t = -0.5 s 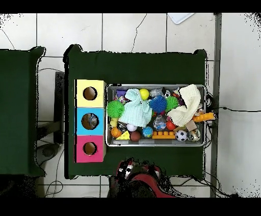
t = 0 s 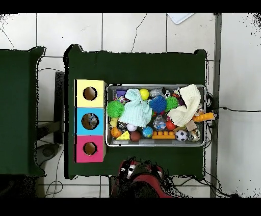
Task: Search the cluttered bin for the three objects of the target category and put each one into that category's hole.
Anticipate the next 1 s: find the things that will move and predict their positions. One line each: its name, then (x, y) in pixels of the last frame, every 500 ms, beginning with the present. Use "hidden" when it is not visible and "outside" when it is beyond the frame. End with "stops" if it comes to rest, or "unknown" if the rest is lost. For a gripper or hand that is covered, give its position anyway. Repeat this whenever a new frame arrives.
blue ball: hidden (5, 33) (25, 18)

